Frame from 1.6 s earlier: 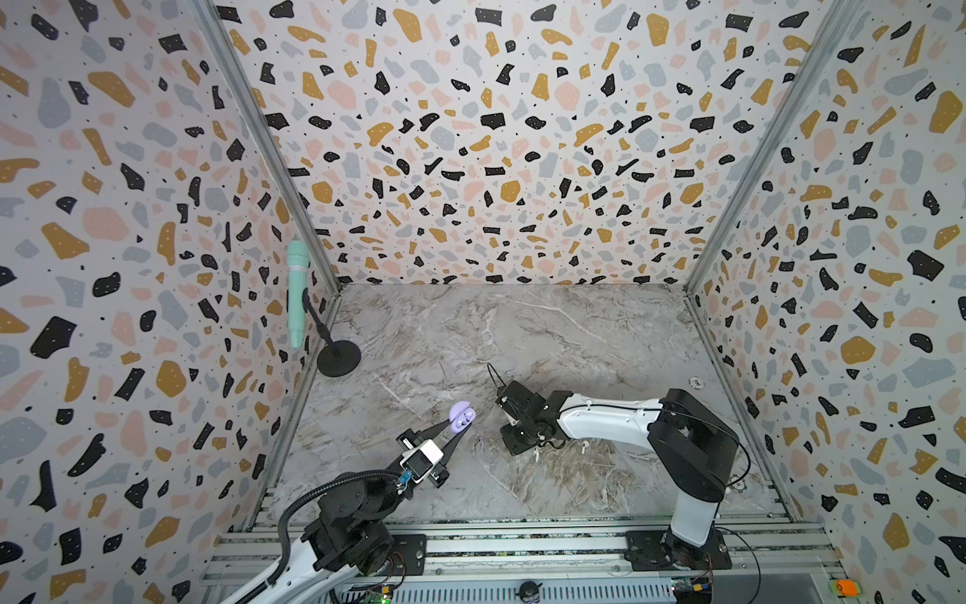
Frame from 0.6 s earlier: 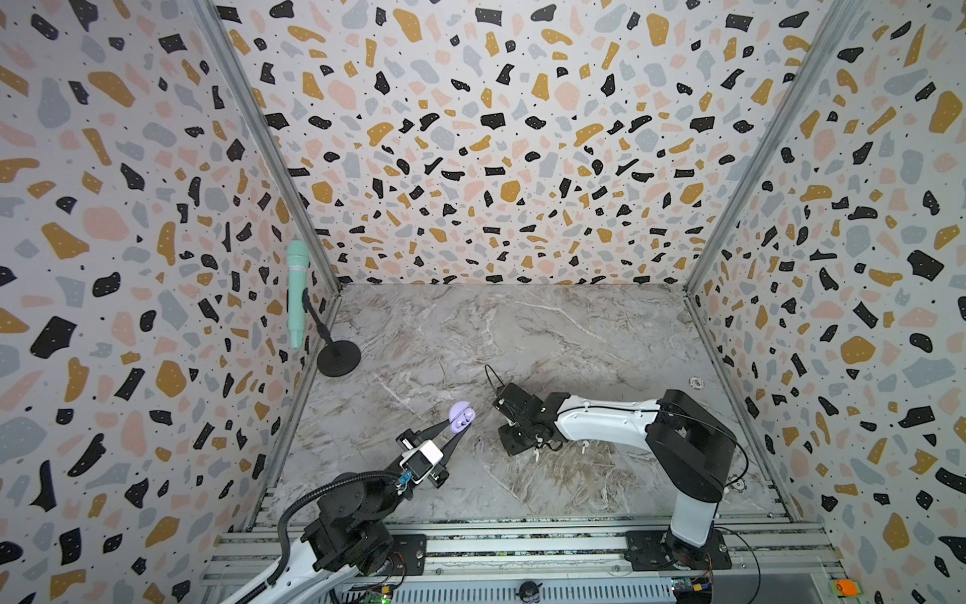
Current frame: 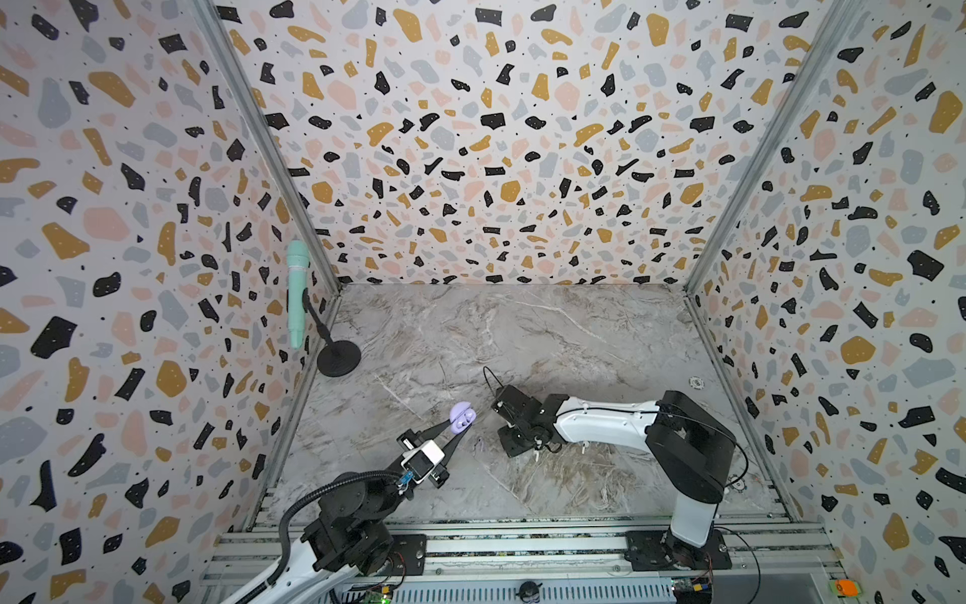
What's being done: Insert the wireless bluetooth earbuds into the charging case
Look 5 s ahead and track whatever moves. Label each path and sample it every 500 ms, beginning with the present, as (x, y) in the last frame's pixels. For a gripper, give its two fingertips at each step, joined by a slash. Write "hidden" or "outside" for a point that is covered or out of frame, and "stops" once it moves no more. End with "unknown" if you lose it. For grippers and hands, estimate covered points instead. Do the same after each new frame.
purple charging case: (462, 415) (462, 415) (462, 415) (462, 415) (469, 414) (475, 408) stops
white earbud: hidden hidden hidden hidden hidden hidden hidden (503, 387) (495, 387) (488, 391) (481, 395)
robot's right gripper: (507, 444)/(515, 440) (508, 444)/(514, 441) (510, 444)/(515, 441) (510, 436)/(516, 434) (512, 425)/(518, 423) (512, 411)/(518, 410) (513, 402)/(519, 400) (506, 388)/(511, 386) (497, 385)/(502, 382) (489, 390)/(493, 387) (482, 396)/(486, 393)

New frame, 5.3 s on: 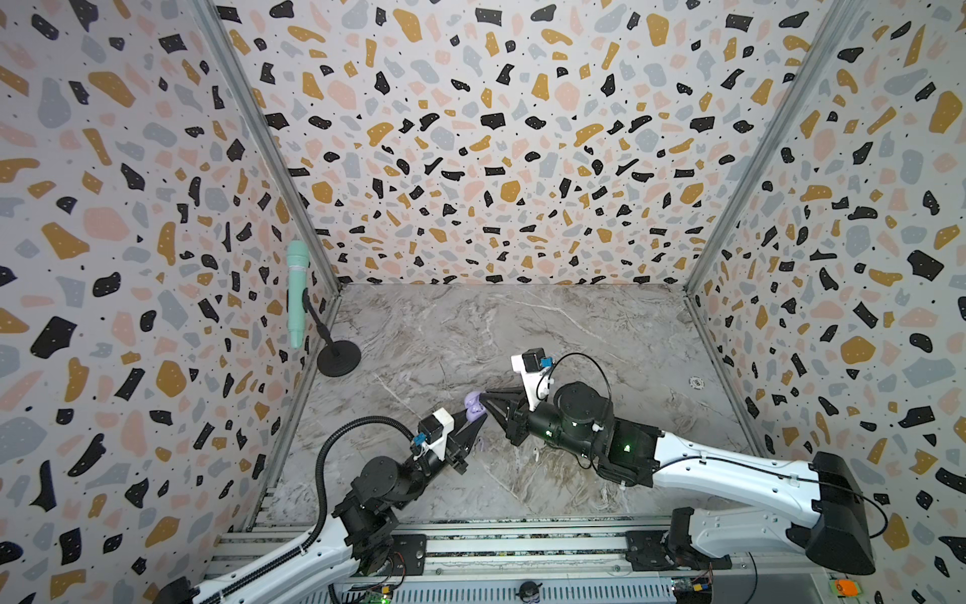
purple charging case: (475, 405) (475, 406) (475, 406) (474, 406) (474, 406) (474, 406) (474, 406) (473, 404) (469, 401) (460, 397) (441, 391)
white earbud: (478, 397) (478, 397) (476, 400) (474, 403) (474, 403) (474, 405) (477, 406) (476, 404) (472, 401) (463, 397) (444, 391)
robot's left gripper: (478, 407)/(485, 414) (478, 408)/(485, 415) (477, 408)/(484, 415) (477, 408)/(484, 415) (477, 408)/(484, 416) (477, 408)/(485, 416) (477, 408)/(485, 416) (474, 402)/(481, 409) (473, 400)/(480, 407) (462, 397)/(471, 404) (444, 391)/(453, 396)
robot's right gripper: (481, 397)/(485, 393) (481, 396)/(485, 393) (477, 401)/(482, 398) (476, 403)/(482, 399) (475, 404)/(483, 398) (476, 404)/(485, 398) (481, 402)/(494, 393) (502, 386)/(518, 376) (513, 397)/(529, 389) (506, 416)/(523, 410) (477, 427)/(496, 424)

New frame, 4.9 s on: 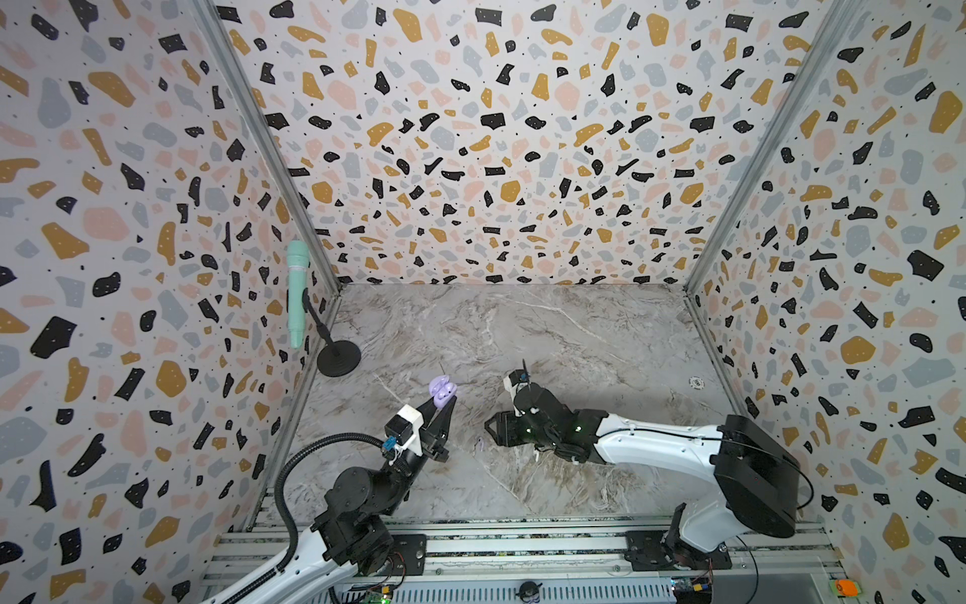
robot's right gripper: (485, 426)/(504, 423) (465, 436)/(485, 434) (467, 439)/(483, 437) (467, 443)/(482, 441) (466, 440)/(477, 439) (469, 443)/(478, 441) (474, 441)/(479, 439) (488, 438)/(493, 436) (512, 438)/(518, 436) (522, 439)/(528, 436) (517, 442)/(526, 436)

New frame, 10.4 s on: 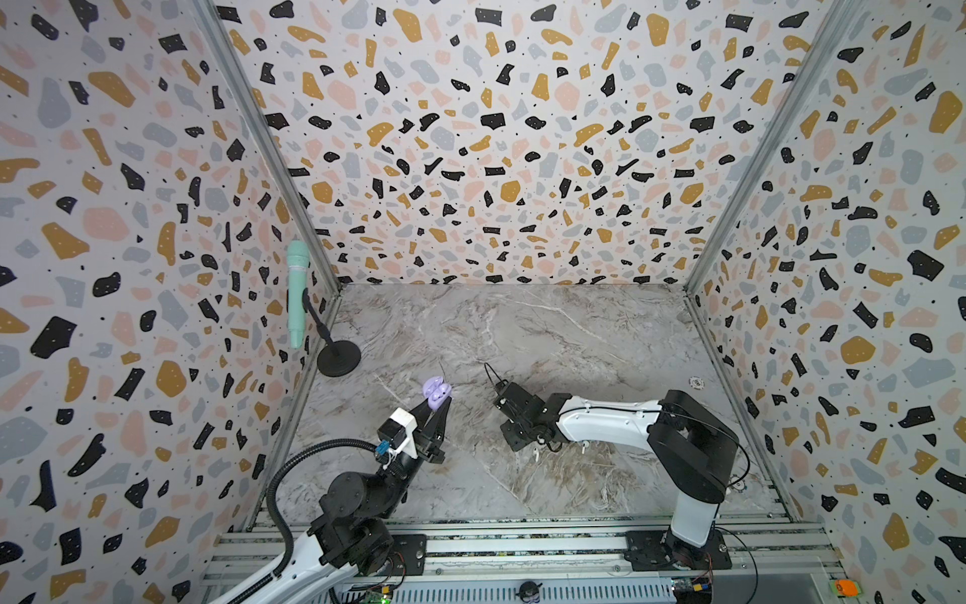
robot's right gripper: (512, 432)/(517, 429) (511, 433)/(513, 431) (509, 432)/(517, 427) (519, 437)/(532, 427) (512, 449)/(522, 437) (515, 442)/(523, 433) (507, 442)/(514, 434) (506, 431)/(517, 424) (510, 438)/(517, 433) (505, 445)/(514, 441) (502, 451)/(511, 447)

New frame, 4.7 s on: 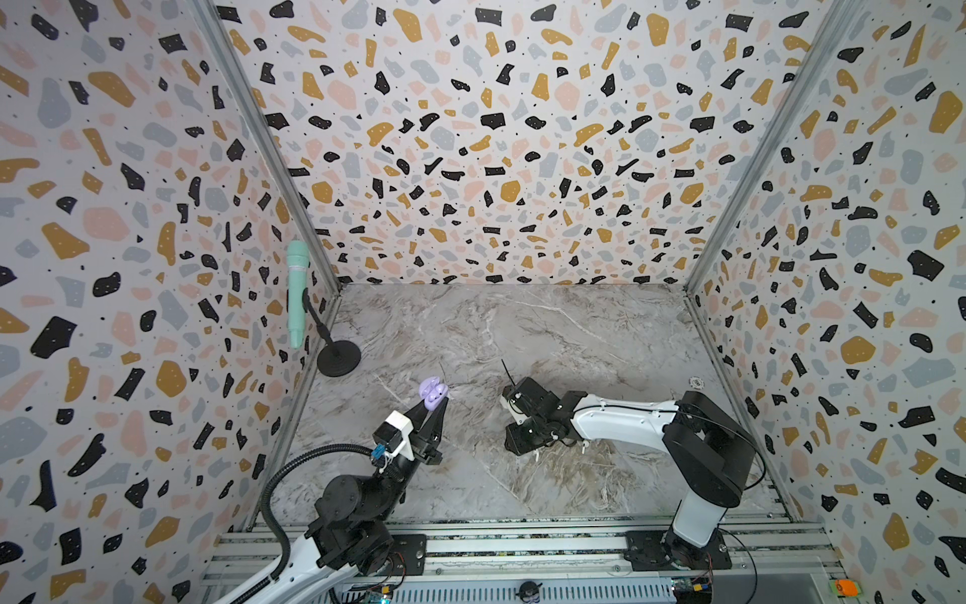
robot's right gripper: (505, 448)/(514, 444) (499, 452)/(509, 448) (496, 439)/(505, 436) (497, 423)/(506, 418) (503, 433)/(510, 425) (508, 440)/(515, 431) (510, 443)/(517, 435) (510, 444)/(516, 436) (510, 447)/(515, 440) stops

